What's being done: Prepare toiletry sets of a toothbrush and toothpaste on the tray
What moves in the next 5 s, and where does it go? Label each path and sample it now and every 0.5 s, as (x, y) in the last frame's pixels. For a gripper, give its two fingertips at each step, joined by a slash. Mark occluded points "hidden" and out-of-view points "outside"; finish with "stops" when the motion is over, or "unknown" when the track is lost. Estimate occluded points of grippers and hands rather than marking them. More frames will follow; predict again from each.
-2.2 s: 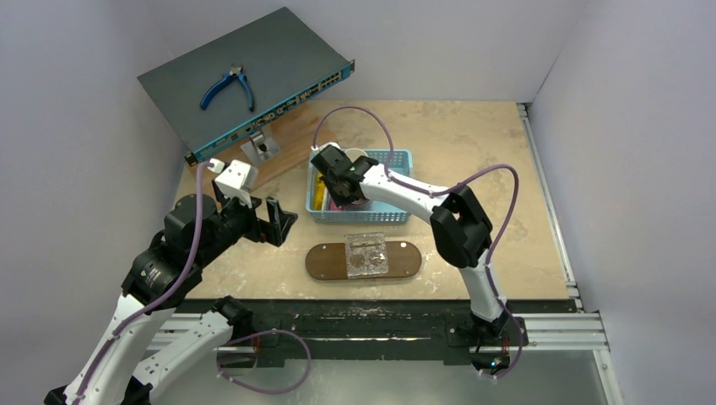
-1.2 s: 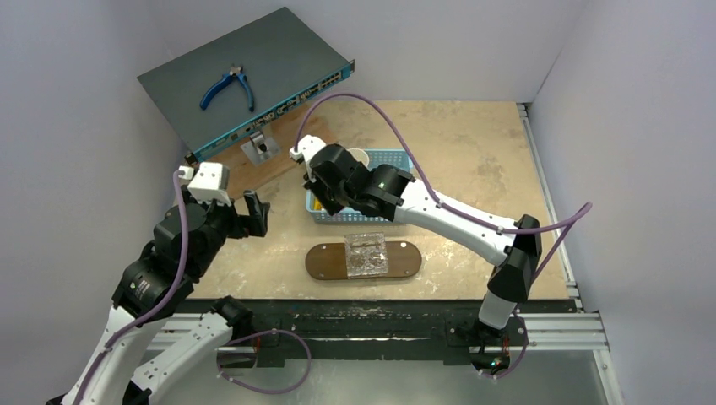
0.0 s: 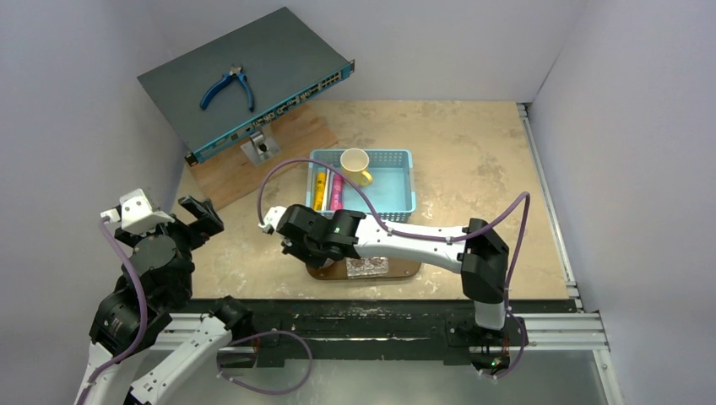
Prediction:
robot's left gripper: (166, 217)/(207, 199) (166, 217)/(207, 199) (166, 217)/(207, 199) (167, 217)/(207, 199) (167, 217)/(207, 199) (167, 217)/(207, 199) (170, 216)/(211, 199) (186, 211)/(227, 200) (193, 210)/(234, 201) stops
robot's right gripper: (309, 258)/(309, 258) (309, 262)/(309, 262) (312, 265)/(312, 265) (312, 266)/(313, 266) (308, 266)/(314, 257) (308, 233)/(317, 223) (328, 179)/(342, 171) (333, 167)/(346, 161) (337, 165)/(349, 161) (341, 167)/(341, 167) (345, 170)/(345, 170)

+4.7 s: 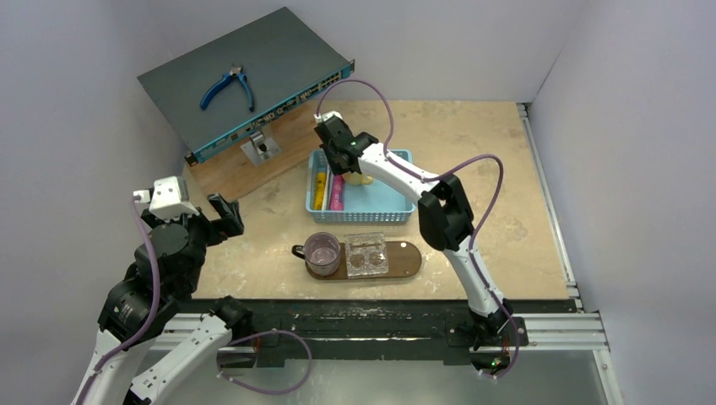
yellow mug: (356, 167) (366, 170) (382, 173) hidden (418, 230) (416, 236) (413, 244) (411, 249) stops
robot's right gripper: (341, 168)/(341, 168) (349, 171)/(349, 171) (359, 166)/(359, 166) (388, 193)/(388, 193) (405, 223)/(405, 223) (402, 243)/(402, 243) (397, 246)/(397, 246) (395, 251)/(395, 251) (395, 254)/(396, 253) (393, 249)/(403, 245) (376, 218)/(391, 212)

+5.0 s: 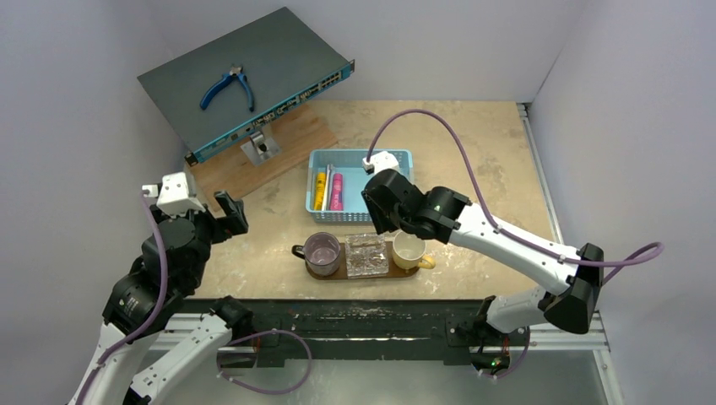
pink toothpaste tube: (337, 191) (337, 191) (337, 191) (337, 191) (337, 191) (337, 191) (340, 190) (348, 179) (350, 170) (340, 201) hidden
robot's left gripper: (198, 208)/(239, 200) (201, 208)/(243, 201) (204, 208)/(245, 202) (205, 207)/(246, 201) (204, 206)/(246, 201) (205, 206)/(246, 201) (206, 206)/(248, 201) (225, 201)/(265, 203) (261, 201)/(296, 213) (280, 205)/(309, 223) (298, 217)/(321, 236)
robot's right gripper: (377, 219)/(391, 212) (340, 187)/(357, 180) (333, 175)/(351, 173) (332, 181)/(348, 181) (332, 186)/(347, 187) (337, 188)/(341, 188) (344, 183)/(344, 183) (350, 166)/(350, 166) (348, 157)/(348, 157) (333, 192)/(333, 192) (329, 236)/(329, 236)

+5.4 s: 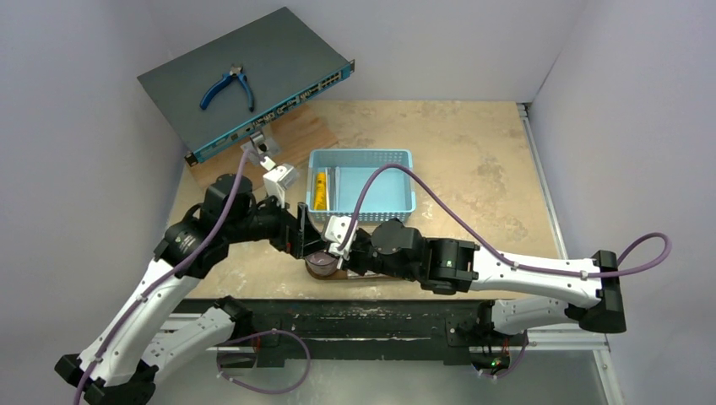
pink toothpaste tube: hidden hidden hidden hidden (327, 248) (319, 236) (310, 229) (313, 229) (318, 232) (323, 240) (325, 252)
robot's left gripper: (308, 230)/(330, 244) (316, 239)/(330, 248) (324, 246)/(328, 249) (322, 245)/(326, 248) (309, 240)/(314, 244) (288, 232)/(294, 236) (278, 230)/(284, 233) (280, 230)/(285, 233) (284, 231)/(288, 235) (292, 234)/(295, 239) (297, 227)/(310, 245)
robot's right gripper: (327, 248)/(327, 248) (326, 252)/(326, 252) (326, 252)/(326, 252) (324, 255)/(328, 244) (328, 248)/(341, 225) (339, 217)/(357, 203) (337, 220)/(349, 213) (330, 232)/(331, 222) (332, 233)/(332, 228) (342, 236)/(342, 236) (345, 250)/(345, 250)

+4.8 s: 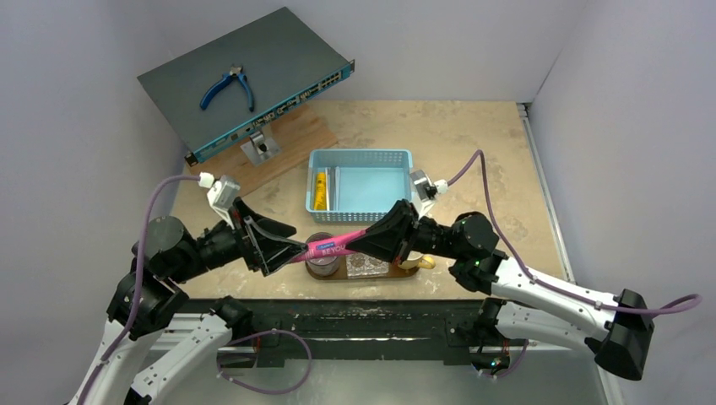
pink toothpaste tube: (328, 247) (327, 249) (344, 232) (360, 225) (364, 231) (363, 235) (358, 239) stops
robot's left gripper: (295, 229)/(307, 243) (300, 228)/(314, 251) (293, 223)/(314, 246) (287, 221)/(311, 243) (282, 222)/(308, 243) stops
robot's right gripper: (347, 244)/(347, 244) (343, 243)/(343, 243) (361, 225)/(361, 225) (365, 225)/(365, 225) (368, 226)/(368, 226) (365, 230)/(365, 230) (359, 231)/(359, 231) (357, 237)/(357, 237) (356, 237)/(356, 237) (355, 237)/(356, 236) (343, 225)/(356, 213)

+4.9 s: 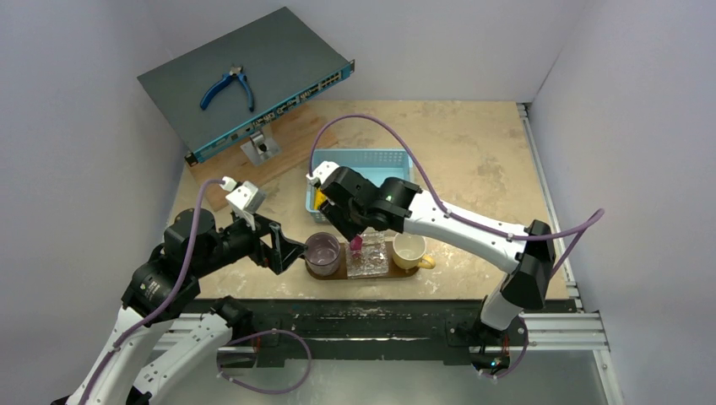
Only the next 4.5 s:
robot's right gripper: (345, 228)/(356, 216) (333, 193)/(352, 181) (329, 187)/(344, 182) (315, 184)/(329, 183) (316, 185)/(328, 185) (318, 183)/(327, 183) (315, 182)/(325, 182) (317, 186)/(326, 186) (316, 185)/(325, 185) (325, 184)/(325, 184)

